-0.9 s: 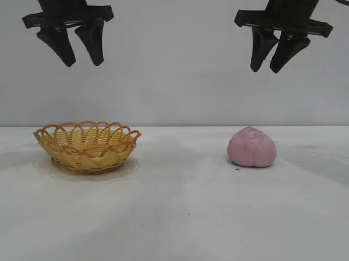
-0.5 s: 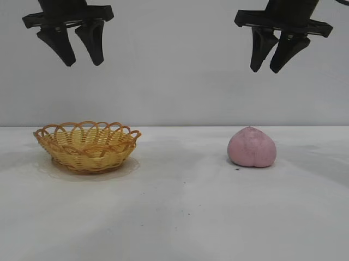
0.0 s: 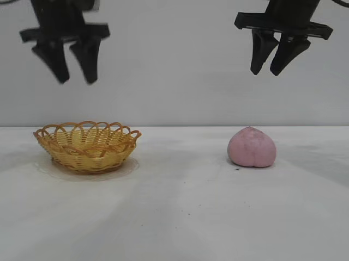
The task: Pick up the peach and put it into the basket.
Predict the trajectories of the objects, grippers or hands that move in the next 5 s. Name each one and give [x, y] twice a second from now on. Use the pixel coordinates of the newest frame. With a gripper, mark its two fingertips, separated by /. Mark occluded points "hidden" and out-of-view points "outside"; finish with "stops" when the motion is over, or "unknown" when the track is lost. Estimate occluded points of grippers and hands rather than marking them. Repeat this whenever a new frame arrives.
yellow wicker basket: [87, 147] [110, 142] [133, 138] [164, 139] [169, 140] stops
pink peach: [252, 148] [252, 148] [252, 148] [252, 148] [252, 148] [252, 148] [252, 148] [252, 148] [252, 148] [252, 148] [241, 135]
left gripper: [63, 83]/[91, 83] [74, 106]/[92, 105] [85, 129]/[93, 127] [98, 145]/[119, 137] [86, 116]/[119, 111] [23, 101]/[38, 99] [0, 51]/[0, 50] outside outside outside outside
right gripper: [255, 74]/[275, 75] [255, 78]/[276, 79] [255, 82]/[276, 83] [255, 83]/[276, 84] [255, 83]/[275, 84] [255, 83]/[275, 85] [256, 84]/[276, 85] [254, 84]/[275, 86] [254, 85]/[275, 87] [252, 97]/[273, 99] [236, 113]/[254, 114]

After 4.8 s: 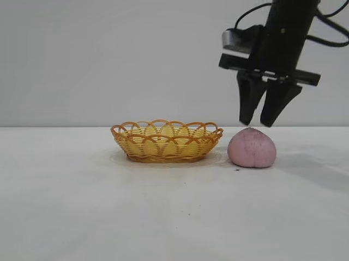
pink peach: [252, 148] [219, 106] [193, 90] [178, 111] [162, 132] [160, 136] stops
right gripper: [245, 125]/[267, 126] [216, 88]/[227, 89] [199, 69]/[205, 69] [200, 73]/[213, 73] [202, 77]/[221, 78] [270, 48]/[289, 50] [332, 21]/[348, 23] outside outside outside outside

